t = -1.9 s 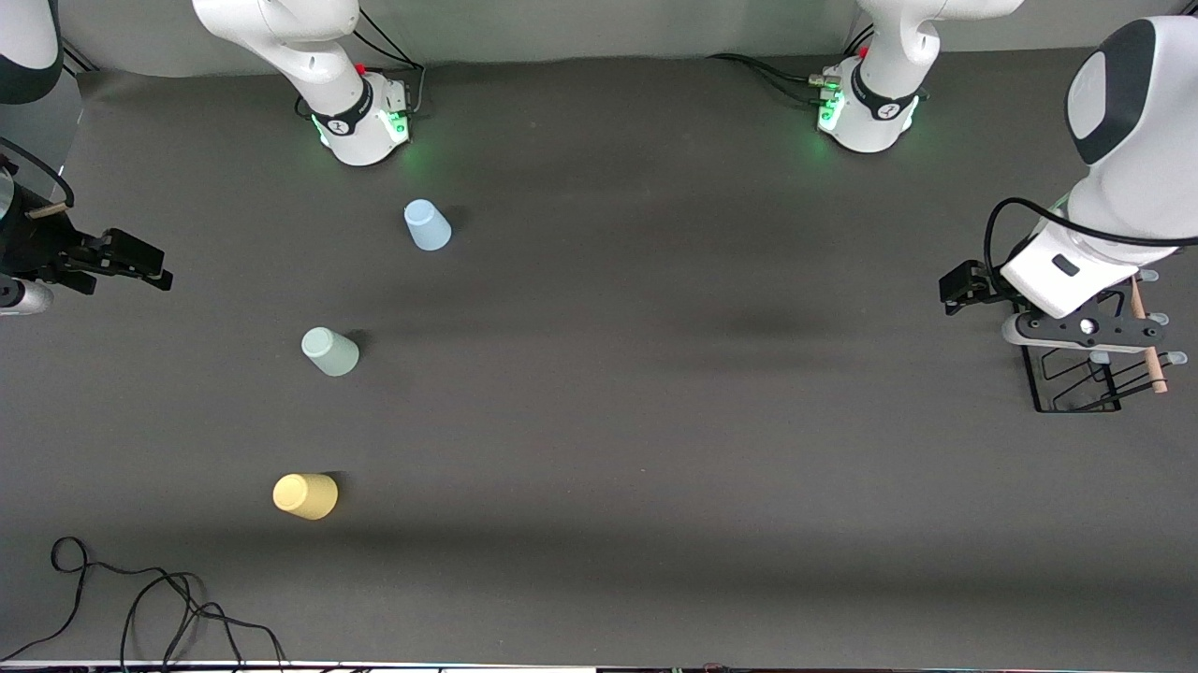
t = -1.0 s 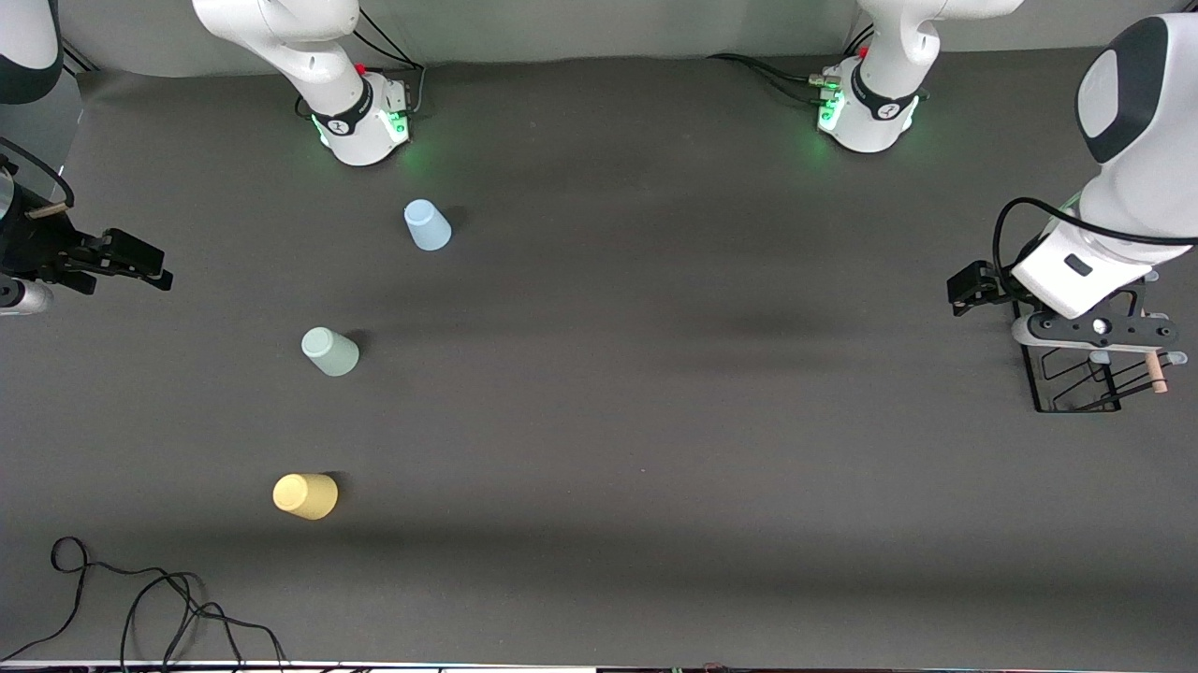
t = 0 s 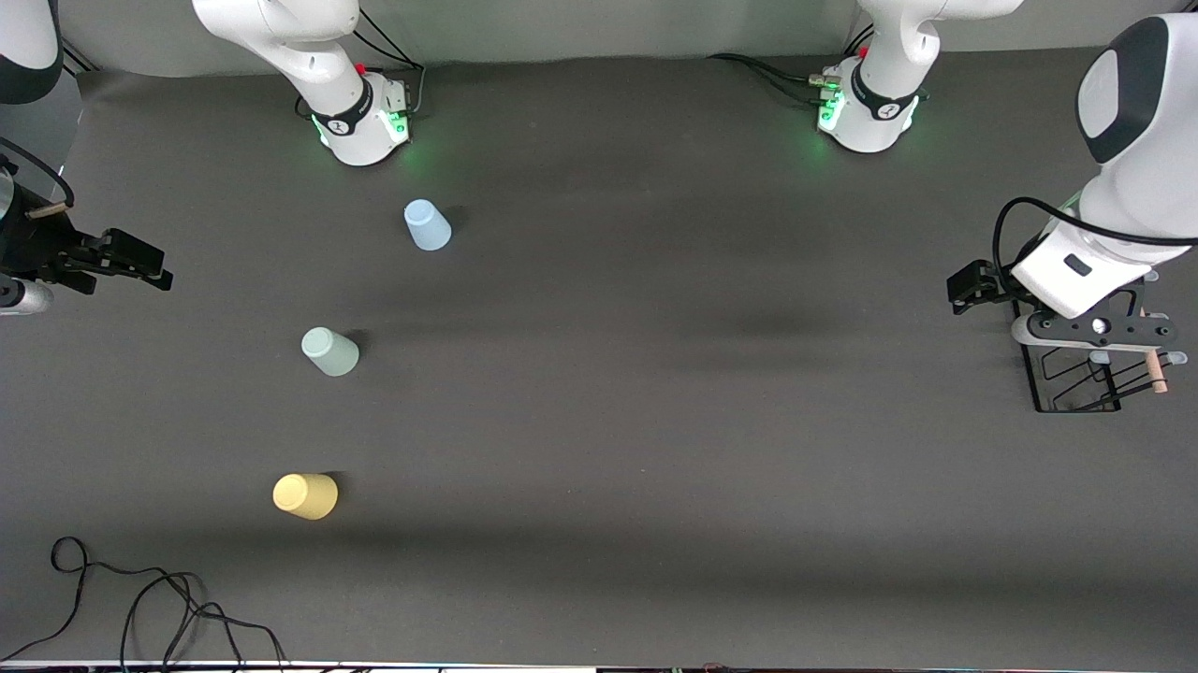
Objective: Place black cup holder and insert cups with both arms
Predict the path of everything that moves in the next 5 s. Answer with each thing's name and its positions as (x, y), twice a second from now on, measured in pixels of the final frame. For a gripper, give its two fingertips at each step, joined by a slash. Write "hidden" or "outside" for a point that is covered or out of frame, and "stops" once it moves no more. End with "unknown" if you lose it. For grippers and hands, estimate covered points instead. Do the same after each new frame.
black wire cup holder with wooden handle: (1095, 336) (1095, 336) (1095, 336) (1095, 336) (1095, 336) (1095, 336) (1095, 336) (1101, 340) (1110, 350) (1024, 363) (843, 345)
robot's left gripper: (960, 307)/(1036, 311) (978, 307)/(1055, 308) (1045, 308)/(1122, 303) (1112, 305)/(1193, 309) (1163, 310)/outside (1144, 330)/outside (1118, 330)/(1160, 332) (1131, 332)/(1141, 333) (1173, 340)/(1185, 343) (1103, 352)/(1115, 356) (865, 338)/(876, 339)

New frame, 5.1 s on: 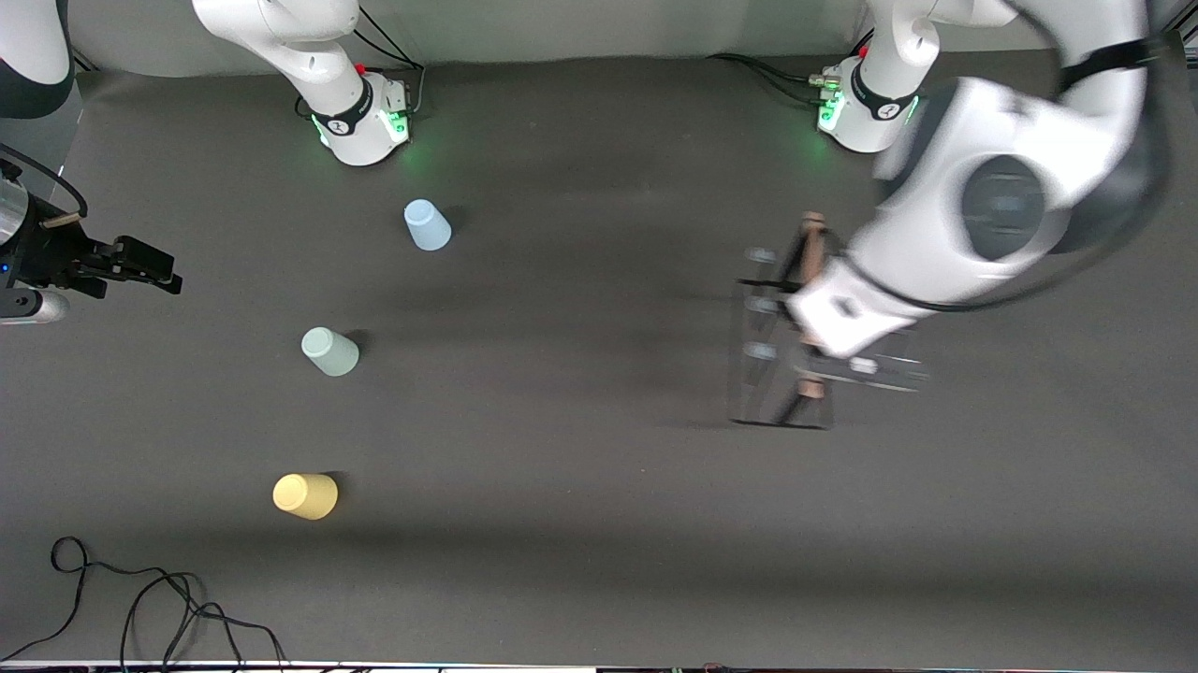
black wire cup holder with wooden handle: (792, 336) (624, 322) (562, 302) (552, 301) stops
pale green cup: (329, 351) (329, 351) (329, 351) (329, 351) (329, 351) (329, 351) (329, 351) (319, 350) (313, 302) (315, 250) (460, 214)
robot's left gripper: (808, 325)/(819, 327) (605, 300)/(615, 301) (540, 283)/(549, 283) (528, 281)/(557, 283) (585, 283)/(648, 279) (864, 239)/(948, 240) (1026, 266)/(1106, 280) (986, 294)/(1059, 306) (1002, 288)/(1081, 301) stops
robot's right gripper: (108, 291)/(177, 287) (131, 291)/(200, 285) (168, 258)/(231, 253) (192, 264)/(250, 261) (270, 310)/(320, 306) (303, 343)/(349, 340) (307, 357)/(340, 355) (299, 356)/(333, 354) (201, 305)/(244, 302) (282, 247)/(321, 262) (430, 202)/(458, 230)

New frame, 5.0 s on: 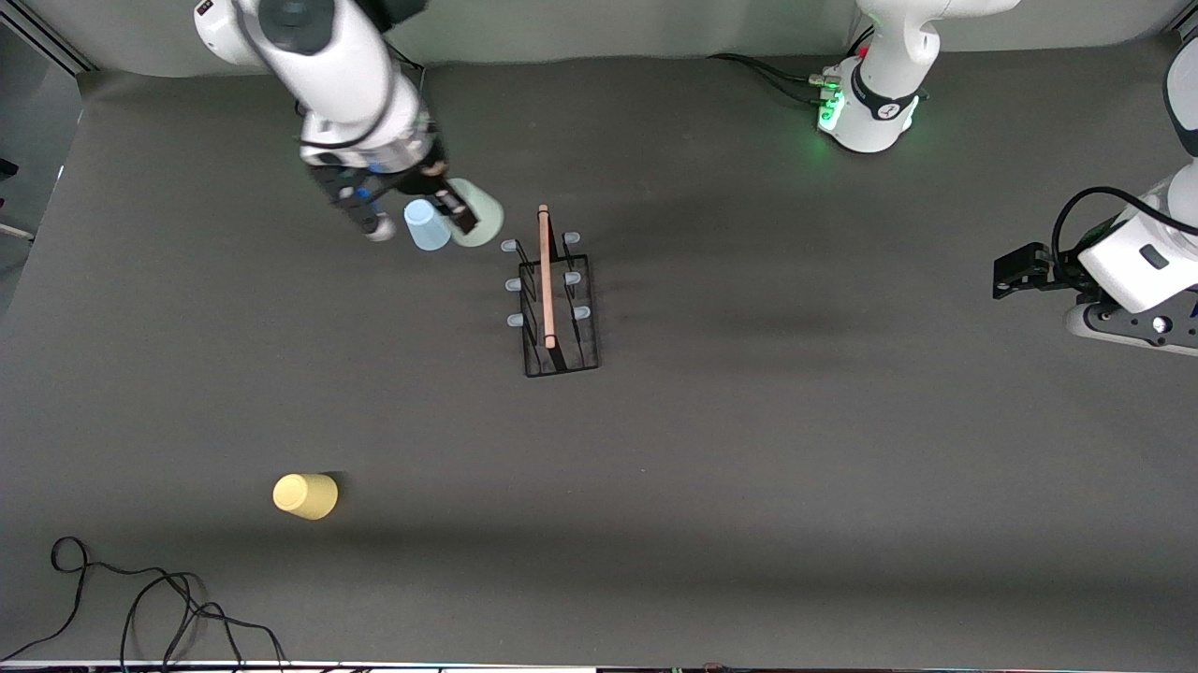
pale green cup: (472, 211) (495, 228) (505, 239) (513, 250) stops
yellow cup: (305, 495) (305, 495) (305, 495) (305, 495) (305, 495) (305, 495) (305, 495) (305, 495) (305, 495) (305, 495) (291, 471)
robot's right gripper: (439, 201)/(467, 228) (474, 216)/(498, 241) (484, 235)/(507, 260) (496, 246)/(519, 271) (484, 232)/(518, 271) (341, 276)/(395, 305) (168, 377)/(233, 381) (200, 461)/(262, 460) (260, 493)/(314, 492) (265, 496)/(315, 496) (273, 490)/(308, 488)

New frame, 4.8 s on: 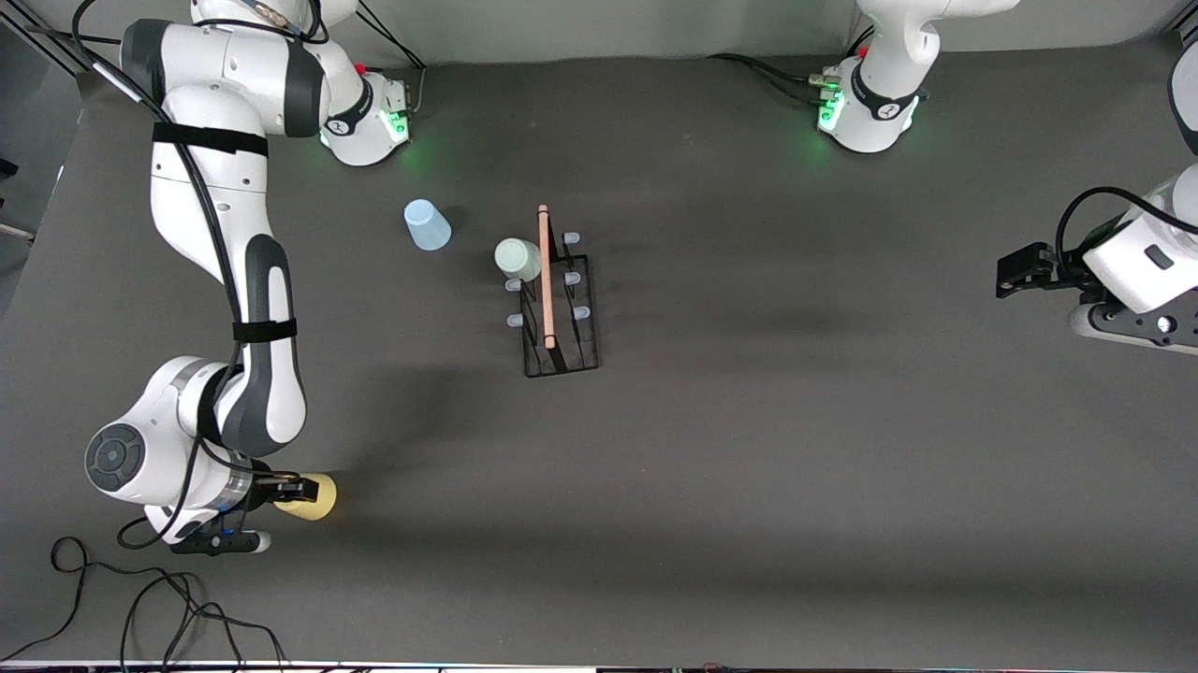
yellow cup: (305, 495) (276, 445) (333, 381) (466, 326) (513, 318) (506, 325) (521, 325) stops
robot's right gripper: (275, 496)/(313, 496) (232, 467)/(271, 466) (270, 375)/(311, 387) (463, 295)/(495, 323) (487, 300)/(514, 327) (485, 308)/(510, 334) (502, 308)/(526, 334) (484, 293)/(522, 334) (366, 260)/(423, 293) (223, 274)/(289, 288) (121, 291)/(189, 291)

